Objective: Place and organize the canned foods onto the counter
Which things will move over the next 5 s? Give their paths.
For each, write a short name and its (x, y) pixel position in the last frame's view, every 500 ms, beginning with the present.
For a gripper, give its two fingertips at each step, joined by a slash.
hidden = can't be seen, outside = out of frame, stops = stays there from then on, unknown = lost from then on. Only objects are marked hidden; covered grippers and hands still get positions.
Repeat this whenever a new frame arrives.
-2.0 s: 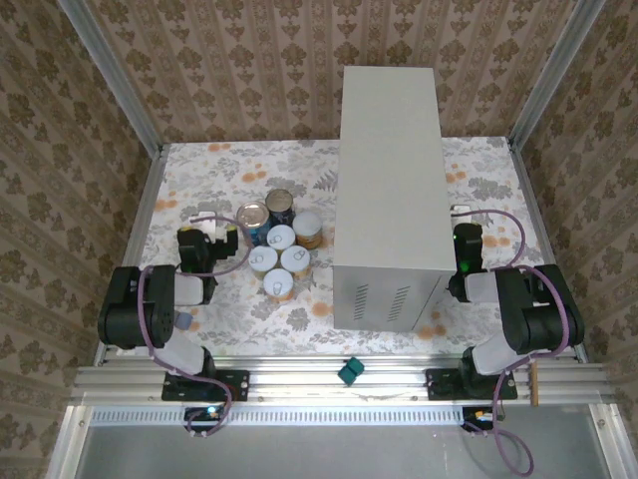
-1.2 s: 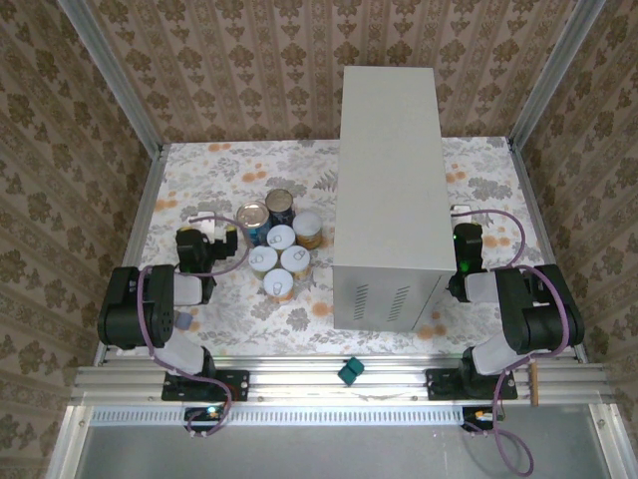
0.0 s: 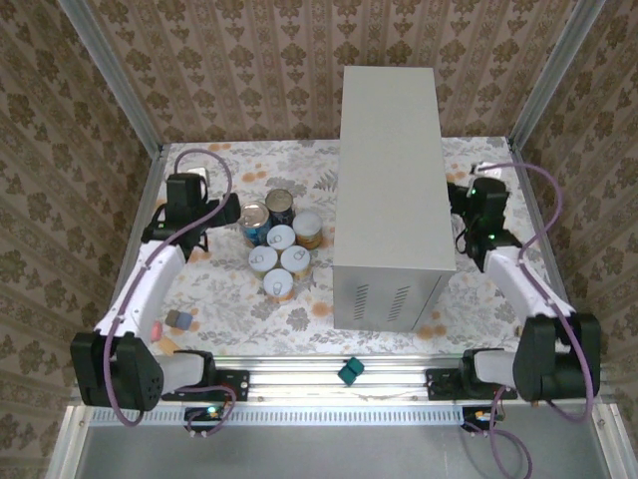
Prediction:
large blue-labeled can: (255, 224) (255, 224) (255, 224) (255, 224) (255, 224) (255, 224) (255, 224) (254, 226) (248, 224) (240, 213) (248, 205)
robot's left gripper: (193, 208)/(230, 203) (233, 213)/(269, 217) (235, 219)/(271, 226) (238, 219)/(273, 227) (231, 220)/(266, 226) (234, 222)/(268, 226) (238, 224)/(268, 227) (238, 226)/(265, 229) (230, 228)/(257, 231) (215, 207)/(246, 212) (225, 199)/(257, 208)
robot's right gripper: (451, 184)/(488, 191) (461, 171)/(504, 179) (410, 200)/(449, 181) (402, 221)/(438, 200) (398, 223)/(433, 202) (392, 221)/(427, 200) (389, 223)/(424, 201) (388, 225)/(422, 203) (386, 227)/(420, 204) (370, 223)/(401, 197) (332, 232)/(359, 199)

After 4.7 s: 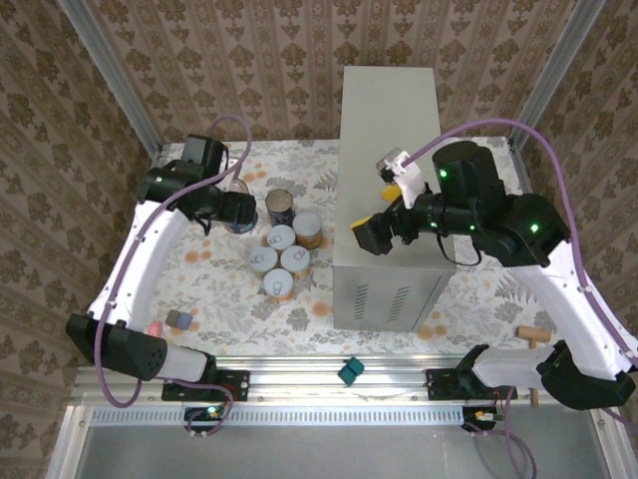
large blue-labeled can: (237, 207) (255, 204) (272, 201) (274, 204) (276, 206) (282, 202) (324, 189) (393, 184) (404, 190) stops
robot's left gripper: (215, 205)/(246, 211) (229, 195)/(259, 204) (245, 200)/(271, 212) (250, 207)/(271, 220) (252, 210)/(271, 224) (253, 199)/(276, 216) (243, 194)/(265, 222) (251, 200)/(273, 224) (254, 197)/(276, 220) (255, 199)/(277, 221) (259, 199)/(281, 220)
robot's right gripper: (353, 227)/(382, 197) (317, 235)/(342, 198) (302, 245)/(320, 200) (283, 245)/(297, 194) (266, 243)/(277, 200) (268, 234)/(285, 195) (316, 209)/(342, 180) (372, 198)/(404, 176) (380, 204)/(413, 181) (385, 205)/(423, 178) (391, 194)/(430, 167)

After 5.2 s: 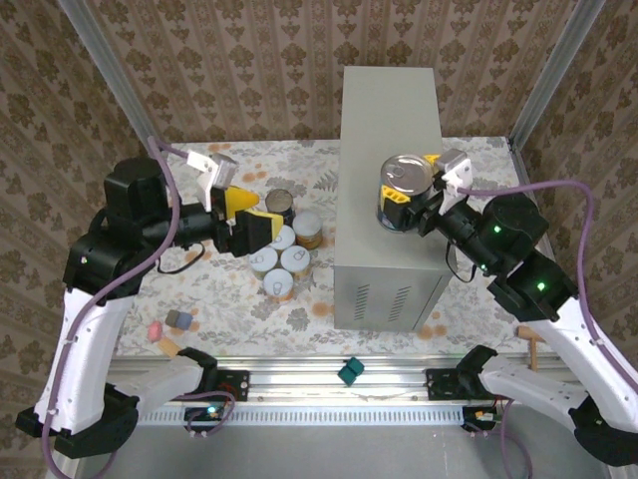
large blue-labeled can: (404, 193) (412, 142) (415, 104) (412, 85) (411, 74) stops
robot's left gripper: (259, 200)/(281, 221) (264, 207)/(289, 226) (269, 210)/(295, 227) (275, 205)/(301, 223) (275, 205)/(301, 223) (275, 205)/(301, 222) (268, 200)/(299, 214) (255, 193)/(291, 200) (253, 202)/(288, 204) (258, 209)/(292, 210) (261, 204)/(294, 206)
robot's right gripper: (387, 185)/(420, 162) (387, 133)/(422, 119) (408, 75)/(443, 69) (400, 57)/(434, 52) (399, 54)/(434, 47) (397, 57)/(439, 49) (424, 61)/(473, 54) (423, 144)/(469, 127) (395, 204)/(431, 179) (378, 236)/(407, 202) (360, 250)/(387, 213)

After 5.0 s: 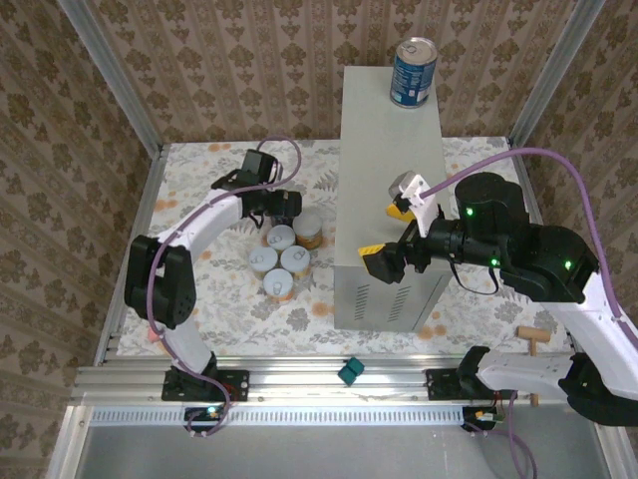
dark navy can: (280, 209) (280, 209) (279, 207) (275, 200) (270, 186) (279, 174) (306, 184) (328, 210) (332, 221) (333, 220) (345, 218)
robot's left gripper: (261, 204)/(294, 206) (265, 207)/(296, 209) (268, 206)/(292, 208) (263, 202)/(286, 205) (252, 179)/(277, 184) (264, 168)/(289, 179) (286, 171)/(308, 190) (313, 201)/(326, 226) (317, 208)/(328, 234) (317, 205)/(329, 234) (322, 201)/(334, 242)
robot's right gripper: (360, 251)/(386, 213) (358, 254)/(385, 216) (358, 254)/(386, 216) (362, 255)/(389, 216) (361, 258)/(387, 218) (373, 258)/(403, 219) (389, 258)/(422, 221) (362, 258)/(388, 212) (328, 258)/(351, 210) (325, 251)/(342, 216) (335, 250)/(355, 220)

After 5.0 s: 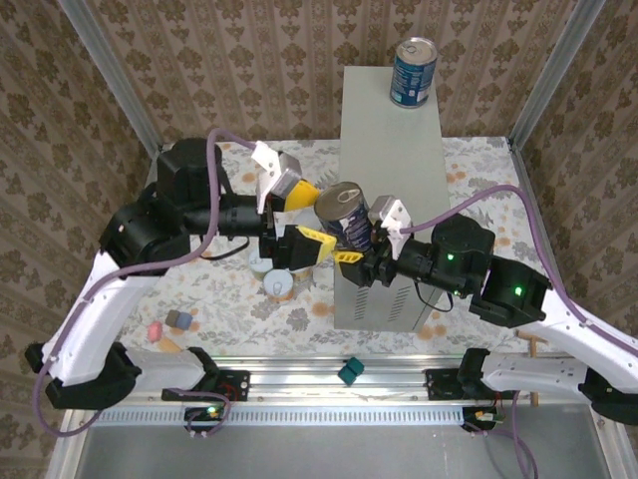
dark navy can: (345, 218) (351, 210) (359, 205) (366, 203) (371, 202) (376, 193) (376, 165) (370, 134) (371, 133) (371, 133) (371, 115)
robot's left gripper: (322, 201)/(334, 242) (332, 178)/(344, 217) (356, 168)/(367, 201) (369, 165)/(375, 191) (375, 164)/(381, 193) (383, 163)/(390, 186) (372, 125)/(392, 145) (365, 101)/(389, 120) (360, 95)/(394, 123) (352, 103)/(386, 131) (354, 106)/(378, 124)
robot's right gripper: (335, 250)/(355, 220) (335, 240)/(356, 213) (339, 238)/(360, 212) (345, 234)/(367, 210) (347, 232)/(370, 209) (352, 229)/(384, 200) (418, 235)/(454, 206) (436, 247)/(474, 219) (440, 247)/(478, 219) (435, 247)/(473, 219) (429, 248)/(467, 219)

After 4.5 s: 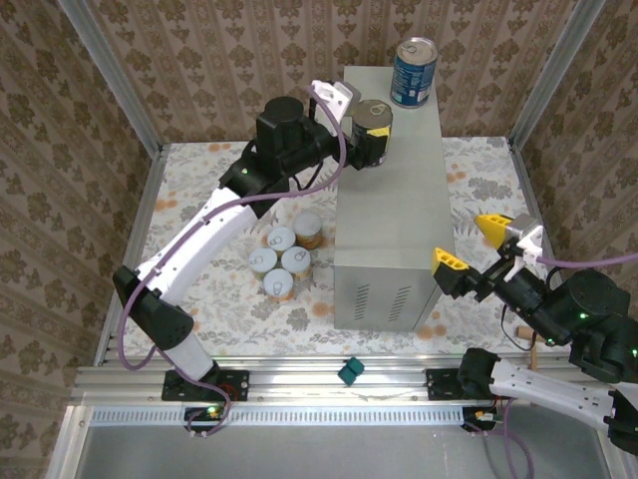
dark navy can: (371, 133) (371, 115) (370, 98) (370, 81) (370, 74) stops
robot's left gripper: (352, 104)/(386, 131) (354, 106)/(378, 123) (353, 77)/(377, 92) (354, 62)/(379, 76) (354, 54)/(379, 69) (353, 54)/(378, 68) (349, 64)/(380, 81) (297, 99)/(332, 119) (263, 206)/(296, 221) (275, 230)/(306, 240) (289, 218)/(319, 229)
robot's right gripper: (434, 247)/(473, 219) (429, 248)/(467, 219) (426, 248)/(464, 219) (426, 248)/(464, 220) (426, 249)/(464, 221) (426, 249)/(464, 221) (426, 249)/(464, 221) (400, 240)/(439, 213) (355, 235)/(393, 205) (349, 243)/(385, 215) (357, 245)/(393, 217)

